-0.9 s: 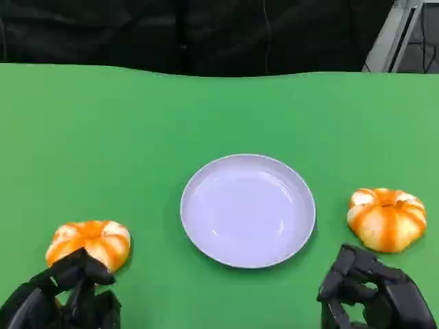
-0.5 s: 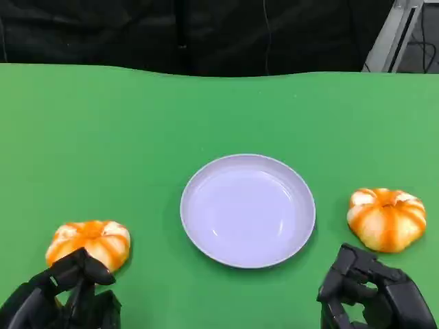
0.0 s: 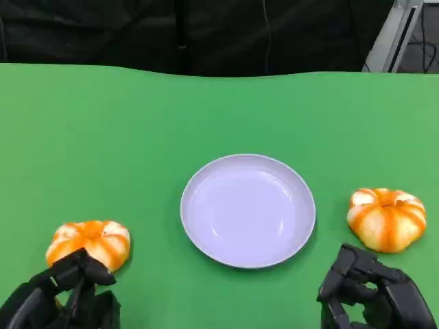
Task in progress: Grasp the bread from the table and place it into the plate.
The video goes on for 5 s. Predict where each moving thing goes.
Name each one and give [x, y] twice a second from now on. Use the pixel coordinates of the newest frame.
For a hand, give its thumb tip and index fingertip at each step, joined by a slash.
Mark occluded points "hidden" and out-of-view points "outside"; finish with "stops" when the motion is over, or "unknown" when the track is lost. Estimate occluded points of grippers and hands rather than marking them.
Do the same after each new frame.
orange-striped bread roll: [89, 252] [89, 252] [89, 252] [89, 252] [89, 252] [89, 249] [89, 246] [95, 234] [160, 195] [229, 185] [250, 199]
left robot hand: [87, 280]/[115, 282] [114, 319]/[129, 257] [114, 317]/[125, 245] [108, 305]/[117, 236] [102, 293]/[109, 227] [102, 286]/[108, 229] [103, 278]/[107, 232] [110, 263]/[113, 225] [168, 228]/[174, 191] [233, 217]/[243, 180] [252, 232]/[265, 193]

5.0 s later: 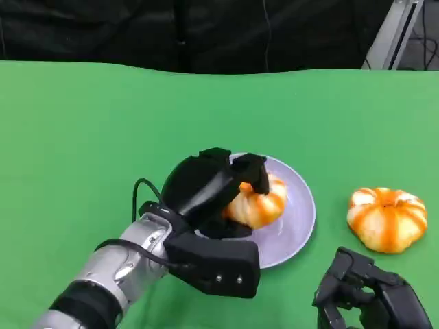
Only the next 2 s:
orange-striped bread roll: [250, 199] [242, 215] [241, 219] stops
left robot hand: [252, 232]/[265, 193] [245, 244]/[266, 171] [235, 236]/[256, 169] [142, 267]/[157, 256] [97, 281]/[113, 280]

